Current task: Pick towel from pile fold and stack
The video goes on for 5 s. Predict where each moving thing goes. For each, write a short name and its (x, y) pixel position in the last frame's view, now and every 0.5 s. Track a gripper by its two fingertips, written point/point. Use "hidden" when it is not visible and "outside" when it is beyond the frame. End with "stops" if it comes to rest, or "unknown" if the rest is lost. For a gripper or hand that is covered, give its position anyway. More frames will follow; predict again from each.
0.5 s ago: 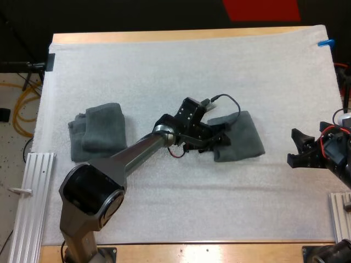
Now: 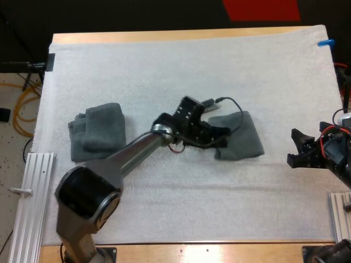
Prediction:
folded dark gray towel: (236, 136) (175, 130) (115, 123) (97, 128) (92, 142) stops
robot's left gripper: (231, 142)/(231, 142) (157, 105)/(157, 104) (104, 115)/(105, 115) (82, 125)/(87, 123) (49, 133)/(72, 129) (77, 119)/(99, 117) (91, 125)/(112, 125) (79, 116)/(102, 115) (66, 109)/(93, 109) (79, 109)/(105, 112) (52, 120)/(84, 123)
robot's right gripper: (292, 133)/(319, 120) (292, 133)/(319, 120) (292, 133)/(319, 120) (292, 133)/(319, 120) (292, 133)/(319, 120) (288, 135)/(314, 122) (260, 157)/(278, 139) (259, 155)/(276, 137) (258, 148)/(276, 134) (301, 109)/(325, 102) (345, 123)/outside

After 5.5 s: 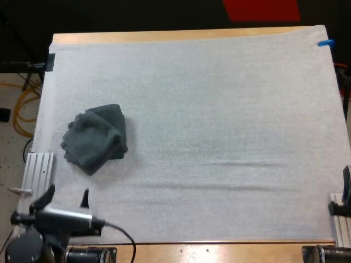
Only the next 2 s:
robot's left gripper: (54, 189)/(84, 191) (59, 226)/(87, 226) (62, 198)/(91, 200) (73, 181)/(100, 183) (74, 183)/(101, 184)
robot's right gripper: (346, 170)/outside (335, 184)/outside (338, 178)/outside (329, 178)/outside (328, 179)/outside

